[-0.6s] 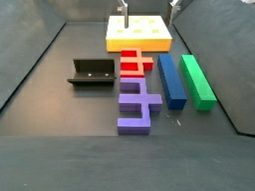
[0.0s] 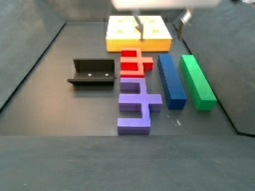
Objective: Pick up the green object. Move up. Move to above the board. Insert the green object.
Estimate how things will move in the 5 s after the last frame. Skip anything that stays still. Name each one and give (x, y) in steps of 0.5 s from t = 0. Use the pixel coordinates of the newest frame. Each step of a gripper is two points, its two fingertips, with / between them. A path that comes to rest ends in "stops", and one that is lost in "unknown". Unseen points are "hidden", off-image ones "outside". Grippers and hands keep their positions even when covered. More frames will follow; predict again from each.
green rectangular bar: (197, 81) (197, 81) (197, 81) (197, 81) (197, 81) (197, 81) (197, 81) (196, 81) (194, 80) (193, 78) (193, 77)
gripper: (140, 38)/(176, 37) (162, 56)/(193, 55) (177, 63)/(207, 63) (178, 69)/(207, 68) (181, 71)/(211, 70) (183, 73)/(212, 72) (179, 76)/(209, 74) (180, 76)/(209, 74) (186, 75)/(199, 74) (184, 72)/(197, 72) (184, 71)/(198, 70)

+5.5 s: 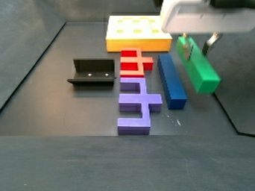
green rectangular bar: (197, 63) (217, 18) hidden hidden hidden hidden hidden (147, 0) (149, 6) (151, 15) (150, 20)
gripper: (186, 58)/(200, 58) (204, 9)/(221, 9) outside outside outside outside outside outside outside (145, 11)/(154, 11) (143, 16)/(153, 16)

